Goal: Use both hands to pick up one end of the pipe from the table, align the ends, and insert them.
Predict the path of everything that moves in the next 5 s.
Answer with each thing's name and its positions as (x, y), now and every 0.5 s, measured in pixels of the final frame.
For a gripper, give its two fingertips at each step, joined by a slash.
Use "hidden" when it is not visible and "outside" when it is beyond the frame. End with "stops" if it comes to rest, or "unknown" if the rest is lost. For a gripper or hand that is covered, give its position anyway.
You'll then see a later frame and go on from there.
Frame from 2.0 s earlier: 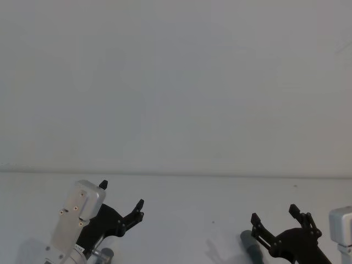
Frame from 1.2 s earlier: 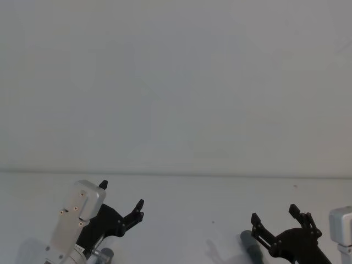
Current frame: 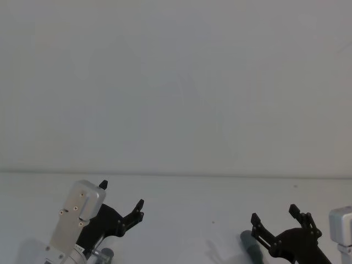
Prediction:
left gripper: (106, 181)/(142, 200) (106, 181)/(142, 200) (103, 192)/(143, 208) (87, 214)/(130, 227) (72, 238)/(114, 247) (67, 259)/(109, 262) (68, 263)/(111, 263) (69, 263)/(113, 263) (74, 259)/(117, 262) (80, 256)/(123, 260) (83, 258)/(126, 262)

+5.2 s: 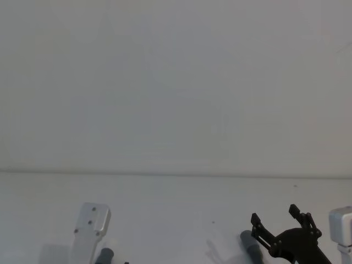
left gripper: (84, 259)/(127, 263) (84, 260)/(123, 263) (85, 261)/(119, 263) (95, 262)/(112, 263) stops
right gripper: (254, 214)/(292, 205) (254, 214)/(292, 205) (254, 214)/(292, 205) (254, 214)/(292, 205) (254, 214)/(292, 205) (254, 214)/(292, 205) (250, 216)/(287, 206) (237, 225)/(273, 216) (232, 234)/(268, 226) (236, 239)/(272, 231) (242, 243)/(278, 235)

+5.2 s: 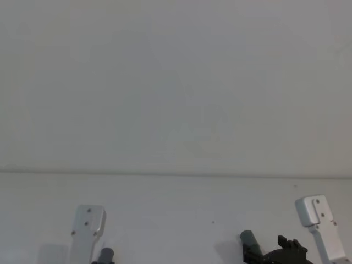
gray pipe with white connector: (105, 258) (105, 258) (105, 258) (105, 258) (105, 258) (105, 258) (105, 258) (105, 258) (105, 258) (107, 255) (112, 251)
left gripper: (94, 262)/(112, 263) (94, 262)/(112, 263) (94, 262)/(112, 263) (94, 262)/(112, 263) (94, 262)/(112, 263) (94, 262)/(112, 263) (94, 262)/(112, 263) (94, 262)/(112, 263) (94, 262)/(112, 263) (97, 259)/(115, 260) (102, 252)/(119, 256)
right gripper: (245, 245)/(280, 236) (244, 248)/(280, 241) (245, 251)/(281, 245) (245, 255)/(281, 248) (243, 257)/(278, 249) (242, 259)/(275, 252) (247, 258)/(267, 254) (252, 257)/(265, 255) (252, 257)/(265, 255) (252, 258)/(265, 256) (255, 260)/(267, 256)

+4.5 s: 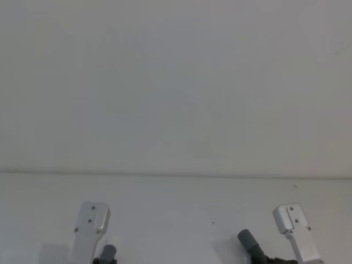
gray pipe with white connector: (107, 255) (112, 251) (117, 246) (122, 241) (133, 245) (144, 248) (149, 253) (153, 259) (156, 263) (163, 262) (169, 263)
gray pipe with open socket: (255, 250) (257, 251) (258, 251) (260, 252) (256, 256) (251, 260) (242, 262) (238, 263) (235, 263) (229, 263) hidden
left gripper: (97, 259)/(115, 260) (102, 252)/(119, 256) (107, 245)/(123, 253) (112, 238)/(128, 249) (124, 239)/(138, 253) (135, 241)/(147, 257) (141, 245)/(150, 262) (145, 251)/(151, 263) (148, 257)/(151, 263) (154, 254)/(157, 263) (161, 256)/(162, 263)
right gripper: (252, 258)/(265, 256) (255, 260)/(267, 256) (258, 262)/(270, 255) (260, 263)/(272, 255) (259, 263)/(270, 259) (258, 263)/(268, 263) outside outside outside outside outside

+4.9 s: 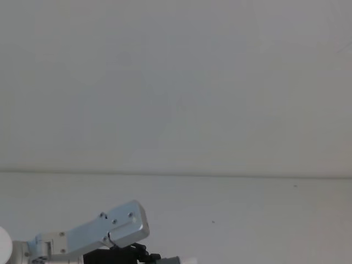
left gripper: (159, 256)/(161, 263) (165, 259)/(166, 263) (171, 262)/(172, 263) (176, 263)/(176, 263) (177, 263)/(177, 263) (178, 263)/(178, 263) (180, 263)/(180, 263) (178, 263)/(178, 263) (179, 263)/(179, 263) stops

